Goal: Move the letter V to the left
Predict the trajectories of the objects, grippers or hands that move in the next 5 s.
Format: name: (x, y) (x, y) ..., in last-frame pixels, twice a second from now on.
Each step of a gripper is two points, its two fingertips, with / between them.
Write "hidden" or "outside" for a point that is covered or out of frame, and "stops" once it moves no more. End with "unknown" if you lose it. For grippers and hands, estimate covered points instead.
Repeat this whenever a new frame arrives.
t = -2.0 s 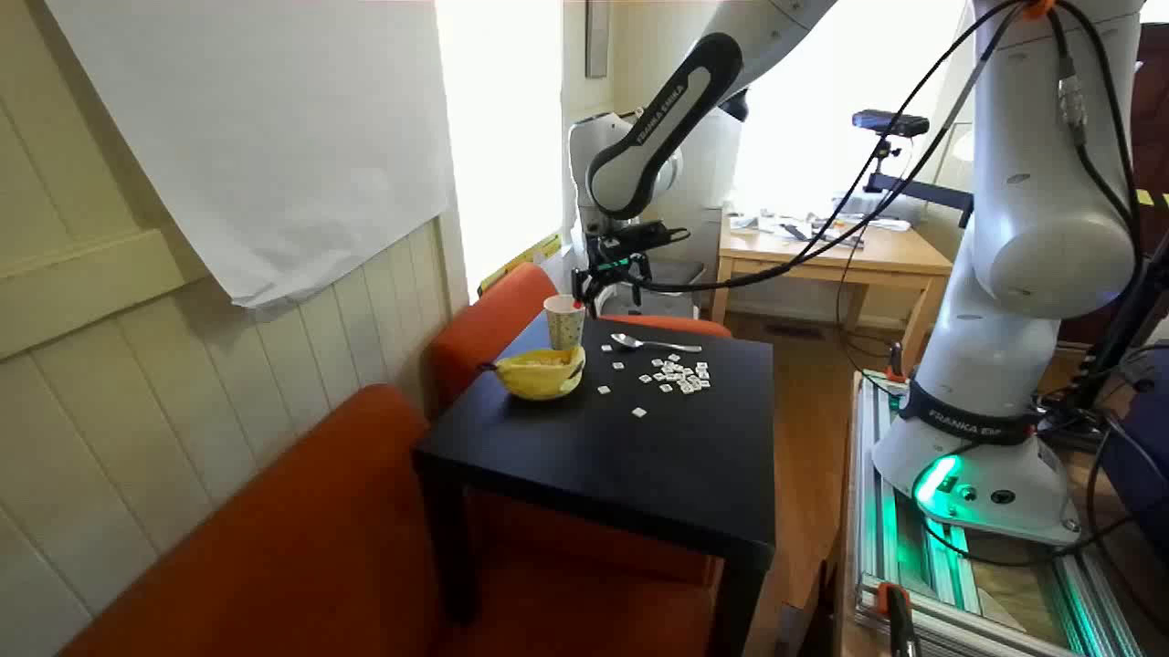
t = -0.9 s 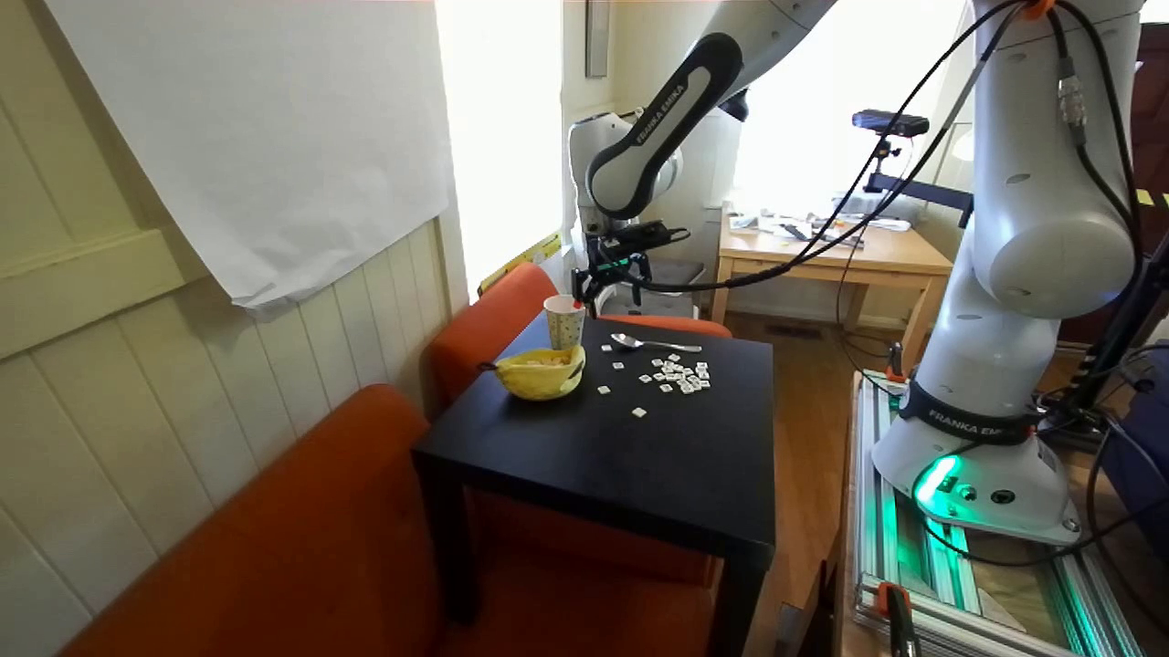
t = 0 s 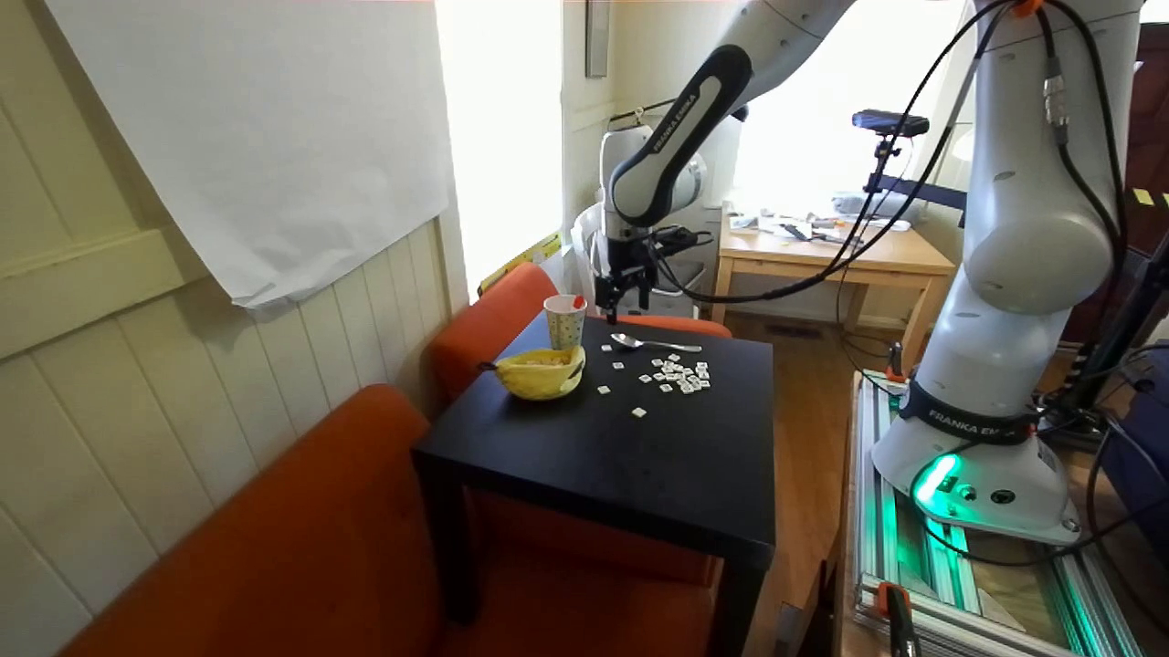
gripper: (643, 308)/(614, 323) (670, 315)/(648, 331) (666, 321)/(651, 338) (671, 340)/(669, 348) (666, 348)/(666, 348) (657, 360)/(658, 361) (659, 361)/(659, 361) (667, 362)/(667, 362) stops

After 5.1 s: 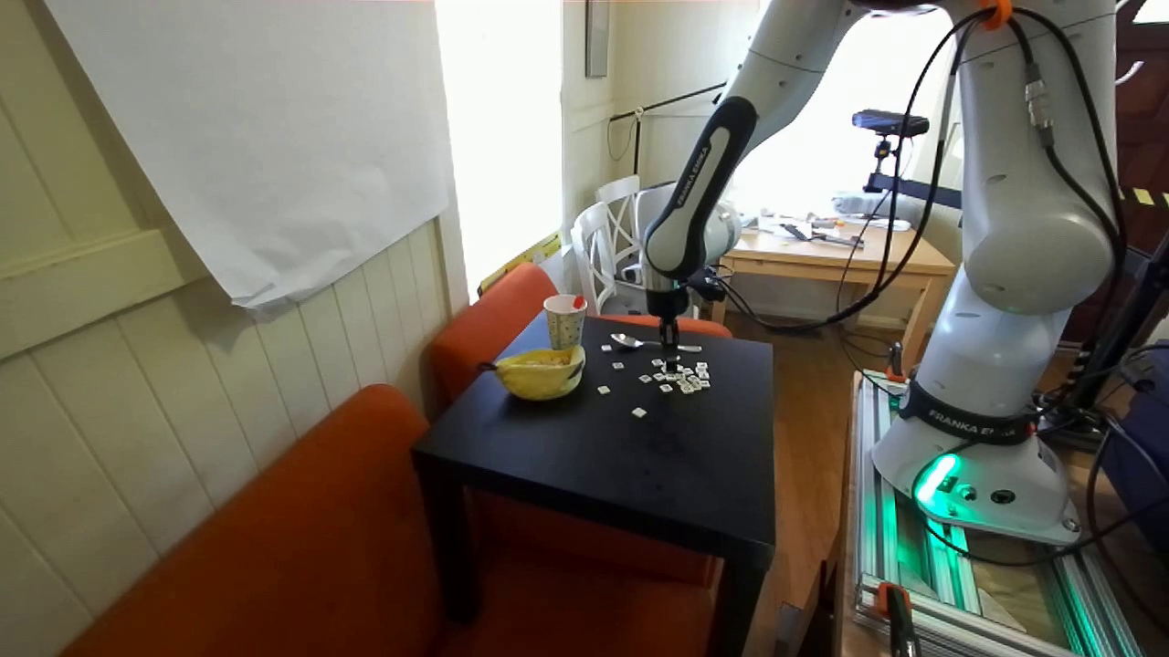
gripper: (672, 368)/(672, 369) (674, 367)/(674, 367) (671, 366)/(671, 367) (669, 366)/(669, 367) (656, 367)/(656, 368) (648, 366)/(648, 366) (658, 368)/(658, 368) stops

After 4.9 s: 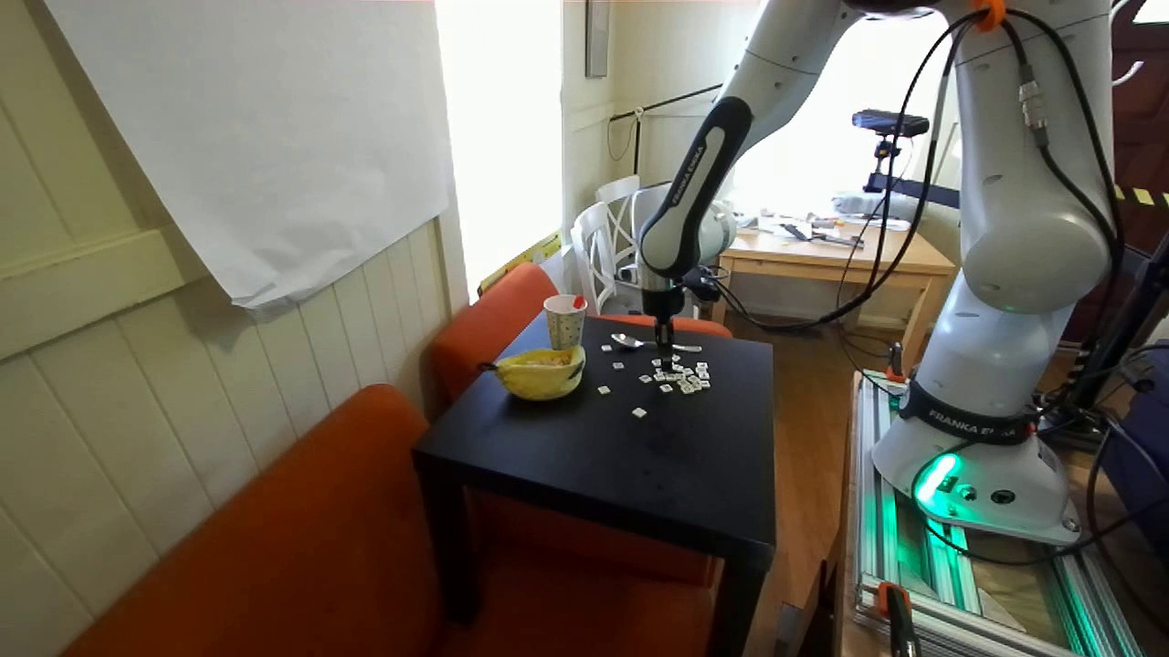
white letter V tile: (661, 370) (658, 370) (646, 369) (631, 370) (622, 379) (629, 389) (636, 400) stops
gripper: (667, 369)/(667, 369) (665, 368)/(665, 368) (653, 366)/(653, 367) (638, 366)/(638, 367) (626, 375)/(626, 375) (632, 383)/(633, 383) (641, 394)/(642, 394) (638, 388)/(638, 388) (641, 369)/(641, 369) stops

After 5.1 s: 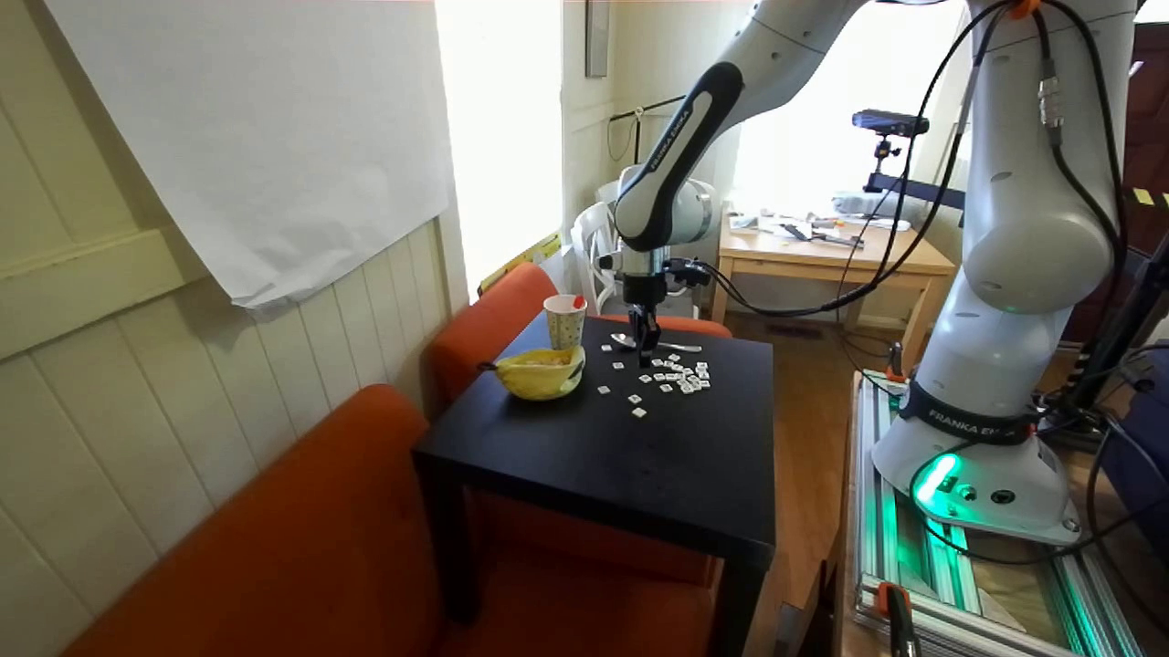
gripper: (645, 366)/(645, 366) (640, 365)/(643, 369) (640, 363)/(640, 379) (644, 360)/(642, 379) (640, 366)/(640, 384) (632, 377)/(633, 384) (633, 390)/(634, 398) (635, 391)/(637, 398) (642, 395)/(642, 395) (632, 400)/(632, 400) (632, 391)/(632, 392)

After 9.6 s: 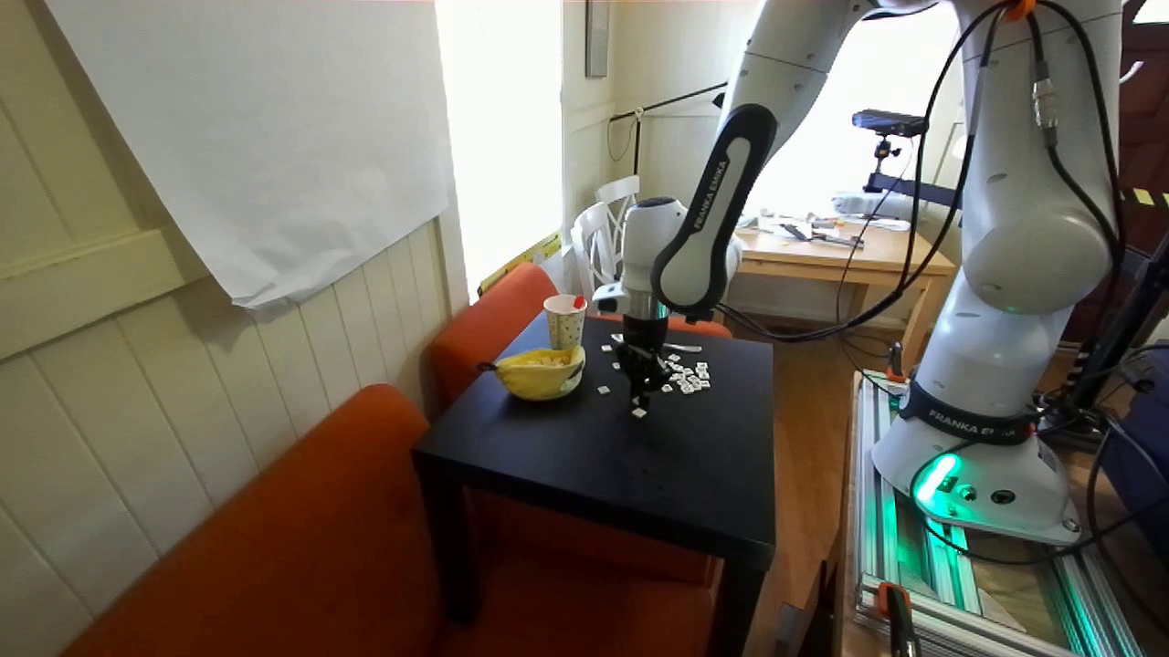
gripper: (635, 398)/(642, 403) (627, 394)/(630, 398) (631, 387)/(631, 391) (636, 388)/(634, 392) (646, 393)/(640, 395) (662, 391)/(653, 392) (664, 391)/(655, 392) (657, 396)/(647, 397) (661, 400)/(649, 400) (647, 395)/(636, 394) (641, 393)/(630, 391)

